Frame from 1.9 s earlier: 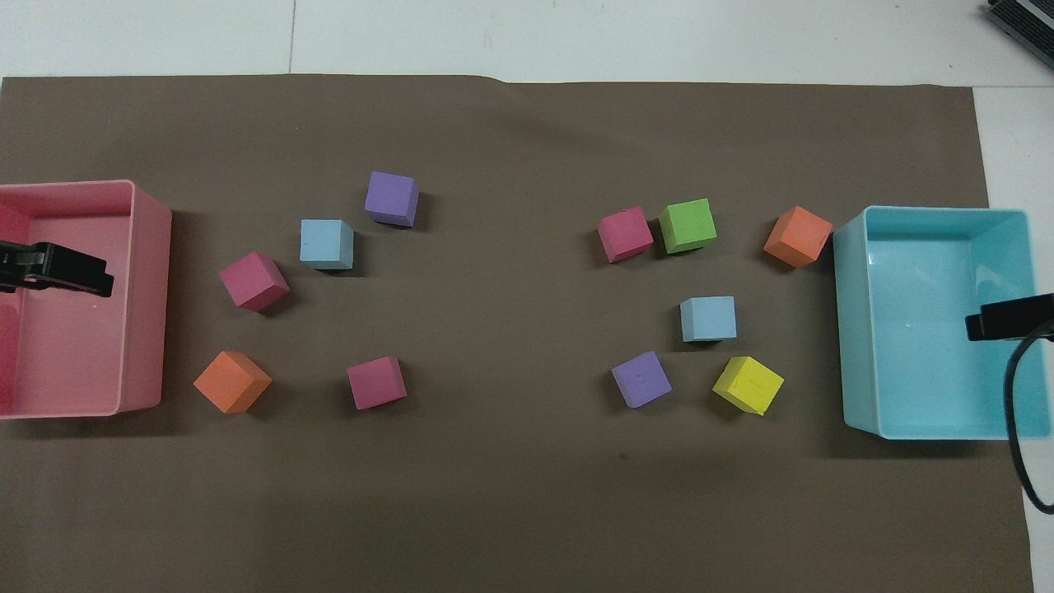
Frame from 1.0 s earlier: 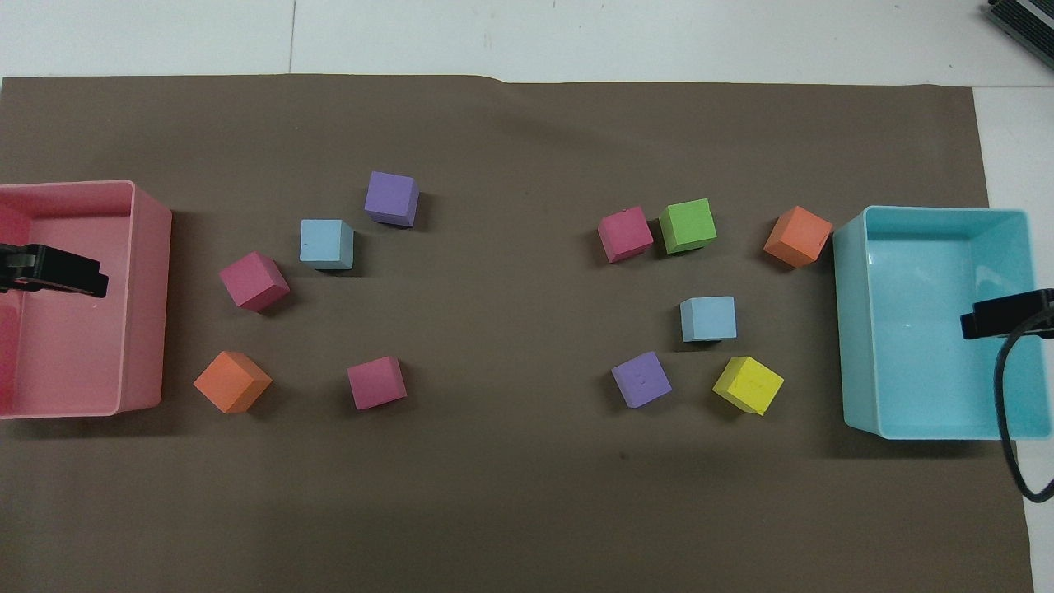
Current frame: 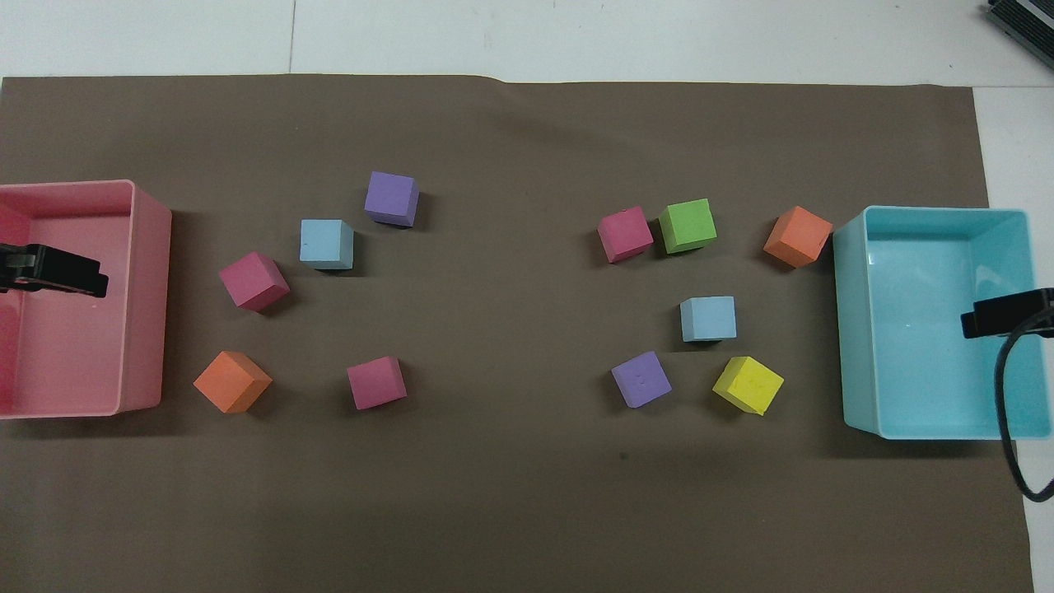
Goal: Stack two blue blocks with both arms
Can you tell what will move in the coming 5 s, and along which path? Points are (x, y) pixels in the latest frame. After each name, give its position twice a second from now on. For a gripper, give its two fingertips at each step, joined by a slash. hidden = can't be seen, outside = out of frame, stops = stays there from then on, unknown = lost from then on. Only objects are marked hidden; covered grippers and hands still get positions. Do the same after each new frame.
robot's right gripper: outside/(972, 325) outside/(972, 324) outside/(972, 324) outside/(974, 322) outside/(962, 308) (976, 273)/(888, 279) (839, 246)/(766, 250) (781, 262)/(716, 265) (760, 290)/(700, 294) (739, 307)/(682, 310) (737, 320)/(682, 324)

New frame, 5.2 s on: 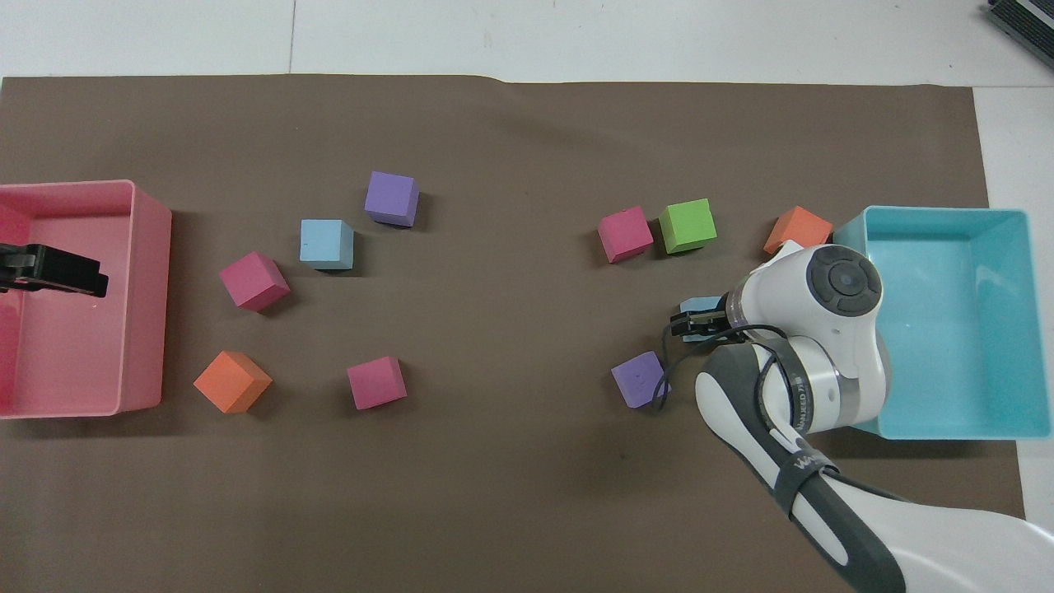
light blue block: (708, 318) (708, 318) (712, 311) (712, 296) (686, 276) (621, 272) hidden hidden hidden hidden hidden
robot's left gripper: (93, 284)/outside (93, 284)/outside (93, 284)/outside (93, 284)/outside (93, 284)/outside (93, 284)/outside (93, 284)/outside (92, 284)/outside (93, 280)/outside (125, 248)/(36, 243) (150, 223)/(65, 218)
robot's right gripper: (737, 323)/(682, 327) (736, 325)/(681, 328) (725, 327)/(689, 329) (731, 306)/(695, 307) (703, 292)/(664, 292) (638, 287)/(598, 285) (574, 290)/(536, 287) (546, 295)/(509, 293) (536, 302)/(499, 302) (537, 317)/(501, 318) (535, 324)/(500, 325)

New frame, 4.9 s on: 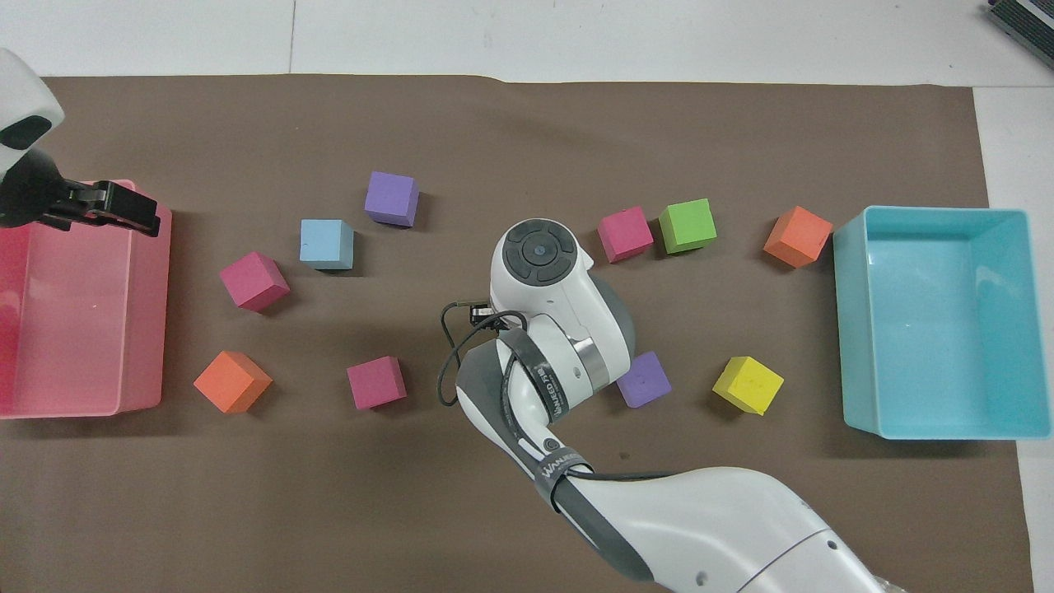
robot's left gripper: (148, 224)/(63, 219) (174, 218)/(88, 218) (171, 218)/(85, 219) (164, 231)/(75, 231) (243, 207)/(167, 207) (325, 215)/(262, 216) (337, 226)/(277, 228) (356, 236)/(299, 236) (357, 242)/(301, 244) (344, 245)/(307, 248) (338, 241)/(301, 244)
robot's right gripper: (535, 324)/(500, 324) (543, 324)/(493, 325) (546, 304)/(485, 305) (621, 261)/(554, 256) (650, 264)/(590, 260) (640, 278)/(592, 271) (598, 298)/(581, 292) (580, 299)/(580, 299) stops

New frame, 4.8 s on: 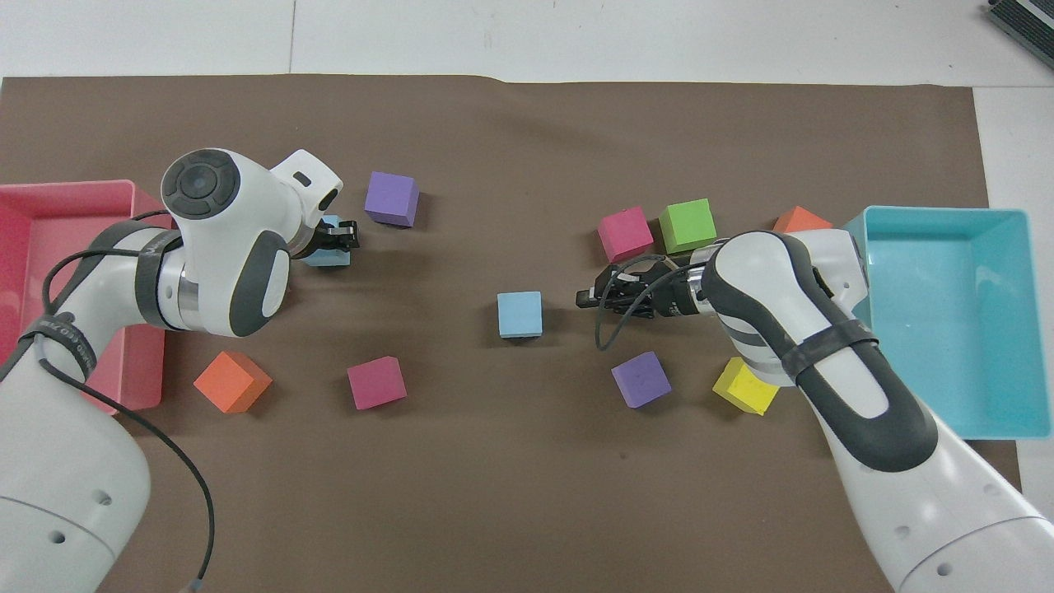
light blue block: (323, 241) (351, 241) (453, 264) hidden hidden hidden hidden hidden hidden hidden (517, 308)
robot's left gripper: (341, 241)/(305, 245) (377, 243)/(338, 247) (472, 265)/(433, 268) (533, 298)/(495, 301) (532, 297)/(494, 301) (536, 306)/(499, 310) (535, 308)/(497, 313) (535, 309)/(496, 314) (545, 308)/(485, 316) (546, 301)/(485, 309) (492, 281)/(422, 289)

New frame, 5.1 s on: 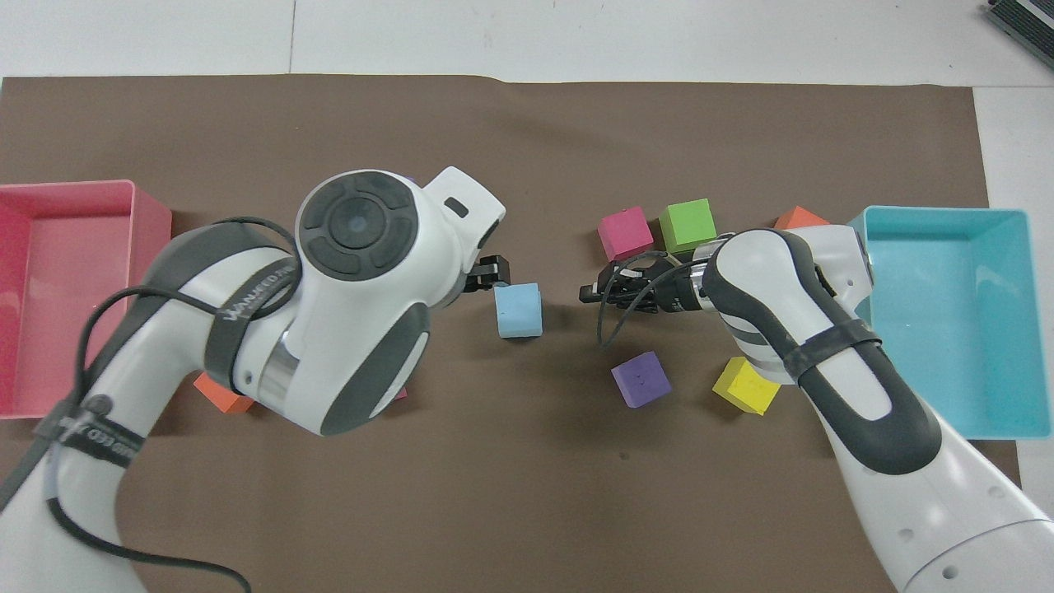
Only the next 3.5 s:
robot's left gripper: (476, 279)/(404, 287) (329, 267)/(248, 273) (174, 284)/(88, 281) (90, 285)/outside (93, 291)/outside (104, 289)/(12, 280) stops
robot's right gripper: (581, 295)/(581, 295) (643, 280)/(615, 272) (735, 244)/(674, 249) (836, 239)/(766, 242) (941, 264)/(856, 267) (1012, 291)/(916, 293) (1038, 289)/(940, 294) outside/(955, 303)

